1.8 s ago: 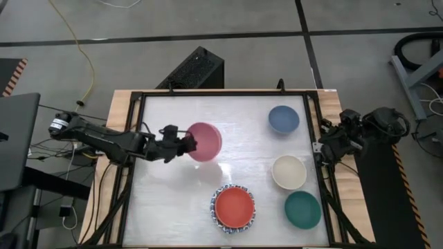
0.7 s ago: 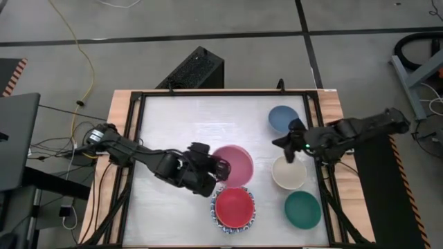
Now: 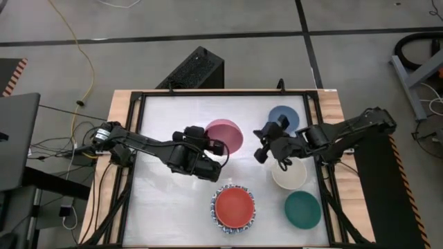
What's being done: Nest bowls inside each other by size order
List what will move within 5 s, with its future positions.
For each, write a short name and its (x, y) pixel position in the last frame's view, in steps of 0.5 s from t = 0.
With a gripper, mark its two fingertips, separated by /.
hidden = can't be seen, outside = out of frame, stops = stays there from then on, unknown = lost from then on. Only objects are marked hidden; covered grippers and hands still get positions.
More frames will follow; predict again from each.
pink bowl: (224, 137) (221, 130) (221, 127) (224, 127) (229, 128) (237, 143) (240, 171) (237, 199) (235, 207) stops
robot's left gripper: (208, 130)/(208, 130) (208, 123)/(208, 123) (207, 119)/(207, 119) (208, 119)/(208, 119) (215, 120)/(215, 120) (215, 127)/(222, 131) (220, 157)/(226, 171) (203, 161)/(208, 178) (194, 162)/(199, 178) stops
robot's right gripper: (253, 132)/(254, 131) (241, 129)/(246, 121) (239, 128)/(246, 118) (241, 131)/(248, 121) (236, 125)/(242, 118) (243, 129)/(244, 128) (245, 162)/(245, 162) (236, 188)/(236, 187) (235, 195)/(235, 194) stops

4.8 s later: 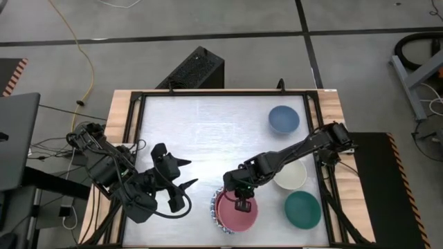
robot's left gripper: (192, 162)/(198, 178) (192, 162)/(198, 178) (192, 162)/(198, 178) (192, 162)/(198, 179) (193, 165)/(198, 181) (192, 165)/(197, 181) (192, 165)/(197, 181) (192, 166)/(197, 183) (193, 163)/(200, 179) (202, 171)/(207, 188) (206, 165)/(208, 183)
robot's right gripper: (236, 197)/(236, 196) (237, 198)/(237, 195) (235, 196)/(236, 188) (235, 196)/(235, 186) (235, 194)/(234, 184) (243, 183)/(241, 174) (245, 197)/(243, 192) (241, 190)/(240, 186) (252, 164)/(251, 160) (282, 131)/(286, 124) (278, 134)/(282, 125)

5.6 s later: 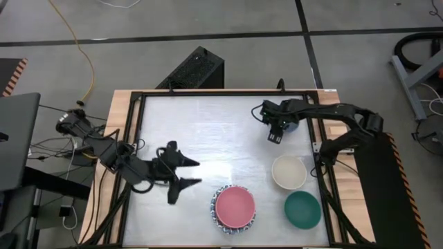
blue bowl: (284, 120) (284, 116) (268, 119) (248, 154) (241, 189) (239, 202) (237, 204) stops
robot's left gripper: (201, 164)/(202, 179) (192, 153)/(195, 165) (190, 150)/(194, 162) (189, 149)/(194, 161) (188, 147)/(193, 159) stops
robot's right gripper: (274, 132)/(278, 123) (277, 130)/(277, 129) (264, 135)/(265, 135) (258, 173)/(257, 173) (256, 201)/(256, 201) (257, 210)/(256, 209) (256, 214)/(253, 212) (255, 218)/(245, 210) (279, 193)/(273, 184) (304, 164)/(302, 158) (274, 194)/(272, 187)

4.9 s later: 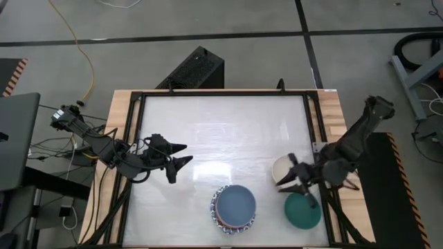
cream bowl: (289, 172) (289, 172) (289, 172) (289, 172) (289, 172) (289, 172) (287, 170) (285, 168) (280, 163) (273, 150) (255, 163)
robot's left gripper: (188, 145)/(193, 156) (188, 145)/(193, 156) (188, 145)/(193, 156) (188, 146)/(193, 156) (188, 146)/(193, 156) (188, 146)/(193, 156) (188, 147)/(193, 158) (188, 147)/(193, 158) (188, 147)/(193, 158) (187, 145)/(193, 155) (171, 132)/(178, 139)
robot's right gripper: (279, 192)/(277, 185) (258, 203)/(256, 196) (253, 210)/(251, 204) (268, 185)/(267, 178) (299, 158)/(304, 152) (294, 158)/(302, 151) (293, 163)/(299, 154) (296, 159)/(296, 158) (289, 152)/(289, 152) (283, 140)/(283, 140) (264, 147)/(264, 147)

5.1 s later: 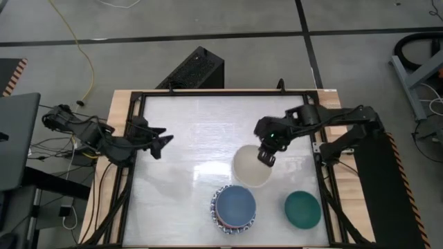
cream bowl: (252, 166) (241, 200) (240, 207) (236, 205) stops
green bowl: (302, 210) (302, 210) (302, 210) (302, 210) (302, 210) (302, 210) (302, 210) (302, 209) (300, 208) (291, 200) (273, 174)
robot's right gripper: (260, 151)/(260, 151) (245, 180)/(245, 180) (244, 188)/(244, 188) (243, 191)/(244, 183) (248, 191)/(246, 183) (254, 200)/(253, 194) (293, 187)/(294, 181) (300, 194)/(302, 183) (299, 195)/(302, 185) (297, 193)/(297, 193) (282, 164)/(283, 164)

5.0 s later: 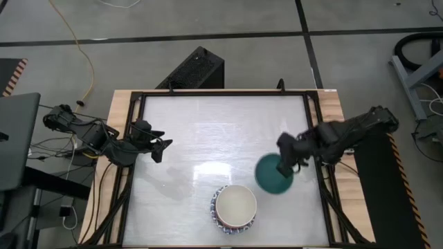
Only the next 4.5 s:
green bowl: (273, 174) (251, 173) (244, 198) (242, 201) (239, 202) (236, 203) stops
robot's left gripper: (166, 133)/(173, 140) (166, 133)/(173, 140) (166, 133)/(173, 140) (166, 133)/(173, 140) (166, 133)/(173, 140) (166, 134)/(173, 142) (166, 135)/(173, 143) (166, 135)/(173, 143) (173, 131)/(179, 139) (181, 132)/(183, 144)
robot's right gripper: (282, 164)/(283, 164) (255, 160)/(255, 159) (245, 181)/(245, 181) (243, 183)/(243, 182) (241, 190)/(241, 185) (238, 184)/(238, 174) (229, 189)/(227, 182) (223, 192)/(222, 186) (247, 180)/(243, 173) (335, 146)/(327, 139)

